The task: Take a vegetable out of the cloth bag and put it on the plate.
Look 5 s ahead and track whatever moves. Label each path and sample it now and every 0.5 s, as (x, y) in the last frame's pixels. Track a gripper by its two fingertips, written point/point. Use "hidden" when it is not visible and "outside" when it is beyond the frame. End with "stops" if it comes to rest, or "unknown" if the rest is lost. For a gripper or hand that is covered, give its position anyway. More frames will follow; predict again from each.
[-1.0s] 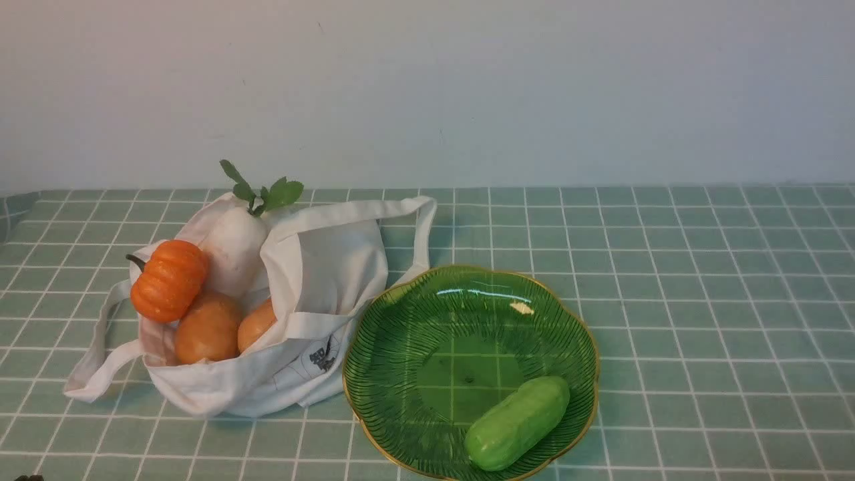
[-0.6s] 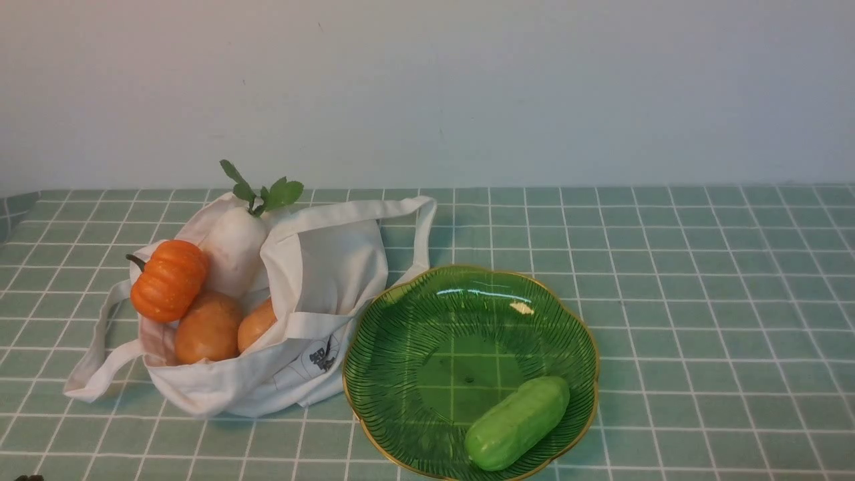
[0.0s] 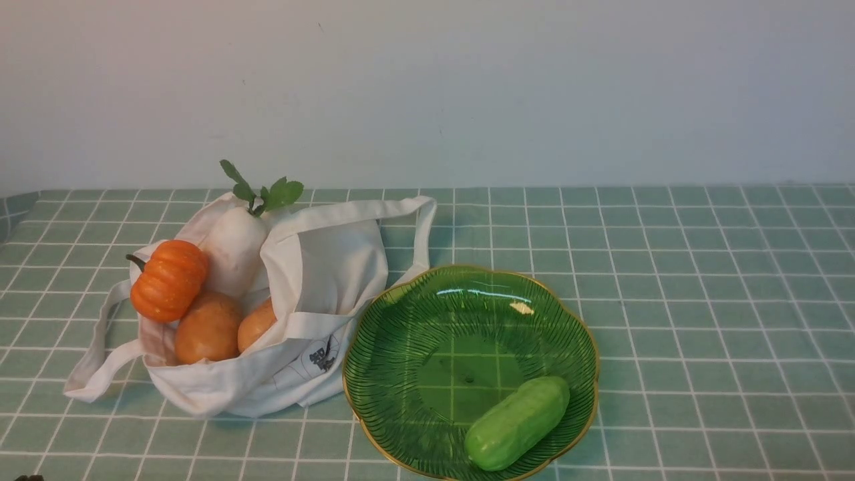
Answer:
orange pumpkin: (168, 281) (168, 281) (168, 281) (168, 281) (168, 281) (168, 281) (168, 281) (175, 259) (187, 223) (198, 187) (373, 253)
robot's left gripper: outside outside outside (125, 464)/(125, 464) (147, 359)/(147, 359) (100, 322)/(108, 321) (114, 268)/(178, 279) (133, 253)/(201, 273) (144, 275)/(192, 293) (101, 170)/(161, 183) (347, 246)/(393, 254)

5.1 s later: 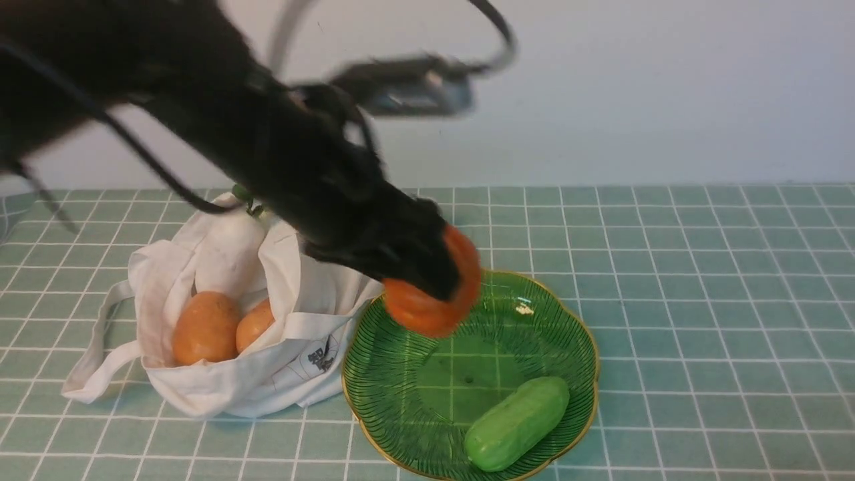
orange pumpkin: (430, 279) (480, 353) (490, 359) (477, 328) (473, 322) stops
robot's left gripper: (398, 273)/(444, 285) (469, 344)/(505, 377) (474, 283)/(528, 336) (458, 195)/(458, 195) (362, 400)/(362, 400) outside outside (75, 459)/(75, 459) outside stops

